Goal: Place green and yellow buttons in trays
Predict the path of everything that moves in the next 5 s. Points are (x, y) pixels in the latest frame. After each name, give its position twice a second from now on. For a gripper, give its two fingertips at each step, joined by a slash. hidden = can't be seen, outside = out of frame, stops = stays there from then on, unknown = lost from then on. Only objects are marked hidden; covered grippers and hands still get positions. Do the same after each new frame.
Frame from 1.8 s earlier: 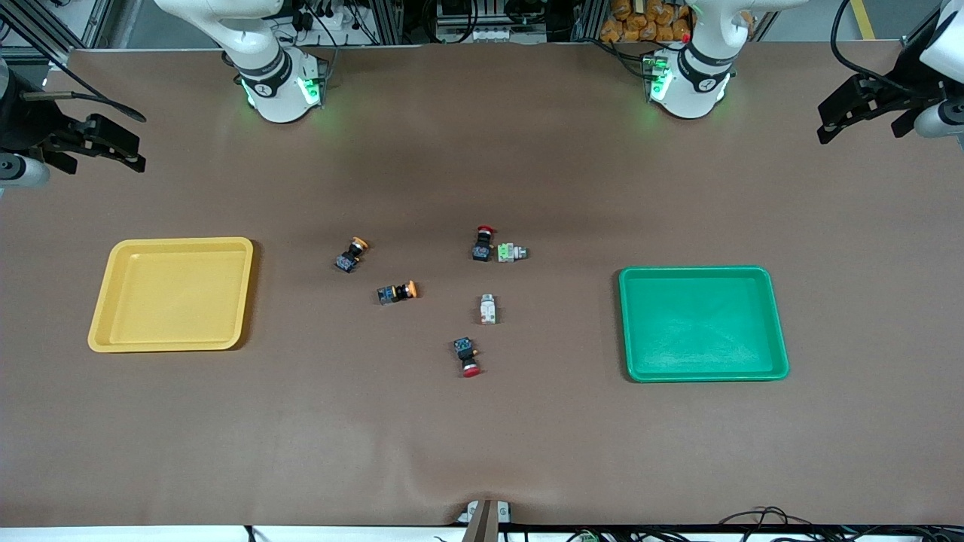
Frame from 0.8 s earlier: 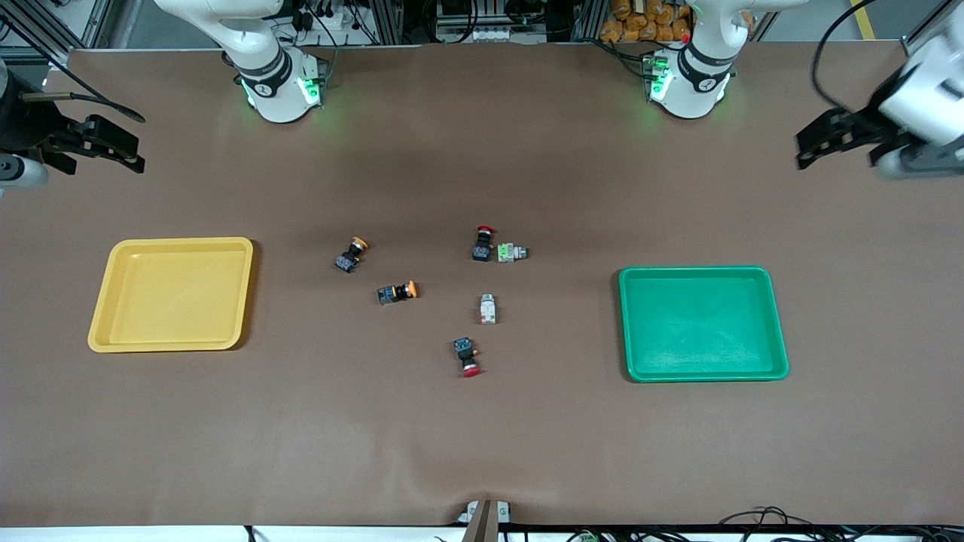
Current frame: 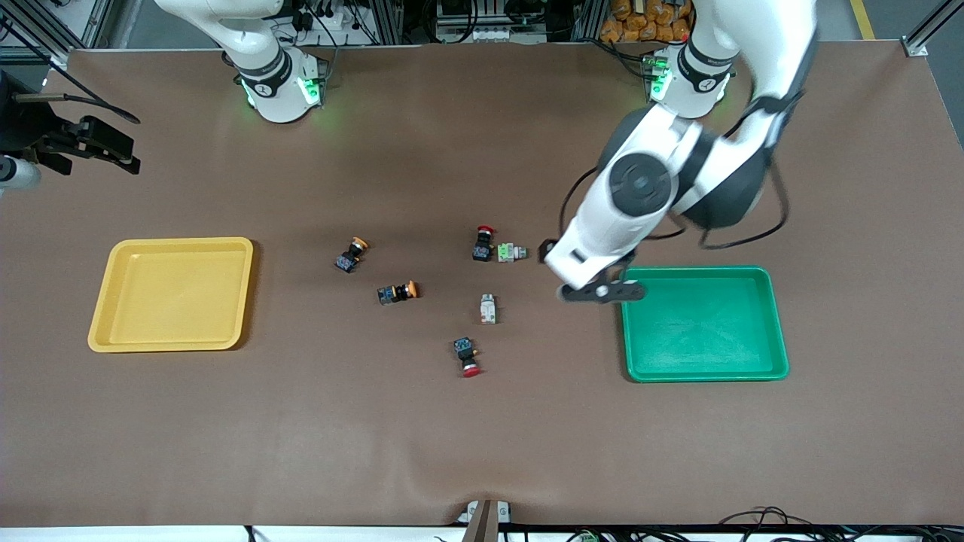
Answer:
white push button: (488, 309) hidden hidden hidden hidden hidden hidden hidden hidden hidden (728, 322)
yellow-capped black push button: (351, 254) (351, 254) (351, 254) (351, 254) (351, 254) (351, 254) (351, 254) (351, 254) (338, 257) (317, 260) (285, 268)
robot's left gripper: (554, 265)/(602, 264) (484, 295)/(527, 296) (474, 302)/(513, 304) (475, 308)/(510, 309) (484, 314)/(498, 314) (559, 324)/(575, 322) (679, 315)/(695, 312) (719, 324)/(734, 321) (707, 327)/(748, 319) (657, 302)/(702, 297) (560, 260)/(603, 257)
robot's right gripper: (74, 169)/(136, 168) (83, 190)/(144, 189) (101, 208)/(158, 208) (113, 227)/(165, 229) (178, 256)/(226, 262) (252, 276)/(295, 284) (303, 266)/(342, 276) (315, 264)/(351, 275) (335, 257)/(361, 266) (339, 257)/(354, 263) (270, 274)/(286, 276)

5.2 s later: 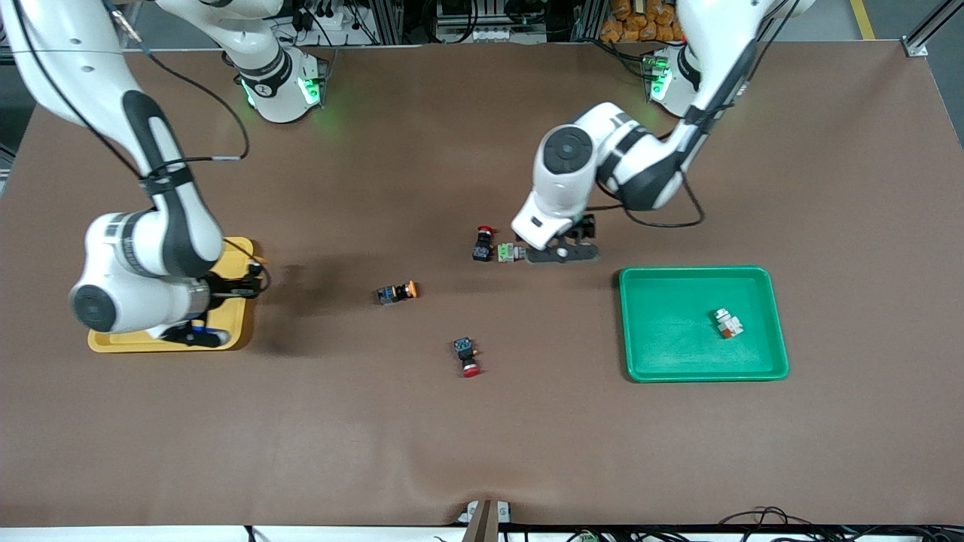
yellow-capped black push button: (252, 277) (195, 280) (124, 283) (132, 291) (136, 294) (137, 294) (137, 294) hidden hidden hidden (137, 294)
robot's left gripper: (531, 245)/(573, 242) (496, 241)/(534, 236) (498, 246)/(535, 240) (497, 246)/(535, 239) (495, 246)/(531, 240) (495, 248)/(532, 242) (496, 250)/(530, 245) (499, 253)/(524, 249) (508, 267)/(534, 262) (560, 289)/(587, 279) (613, 295)/(641, 284)
robot's right gripper: (239, 283)/(255, 284) (186, 286)/(203, 286) (111, 288)/(129, 288) (120, 299)/(136, 300) (126, 299)/(149, 300) (122, 298)/(154, 306) (158, 282)/(194, 302) (248, 259)/(282, 291) (308, 272)/(335, 308) (361, 289)/(382, 324) (374, 281)/(393, 314)

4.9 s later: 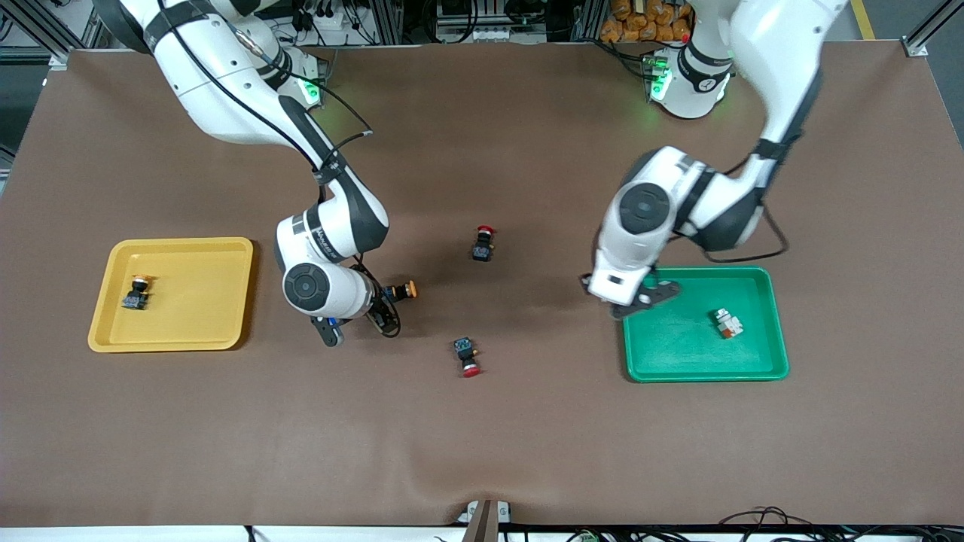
yellow-capped black push button: (398, 292) (398, 292) (394, 293) (305, 287) (218, 281) (187, 282) (196, 283) stops
robot's left gripper: (597, 291)/(624, 280) (680, 313)/(707, 300) (710, 319)/(736, 305) (693, 327)/(717, 315) (679, 330)/(710, 316) (714, 331)/(760, 318) (793, 253)/(858, 247) (830, 230)/(902, 229) (819, 209)/(888, 208) (824, 189)/(891, 187) (837, 188)/(903, 184)
robot's right gripper: (373, 283)/(393, 316) (384, 287)/(396, 310) (388, 292)/(394, 304) (305, 286)/(314, 297) (210, 283)/(222, 291) (179, 286)/(190, 292) (188, 285)/(202, 290) (151, 279)/(185, 290) (92, 271)/(137, 277) (95, 247)/(149, 247) (108, 199)/(165, 198)

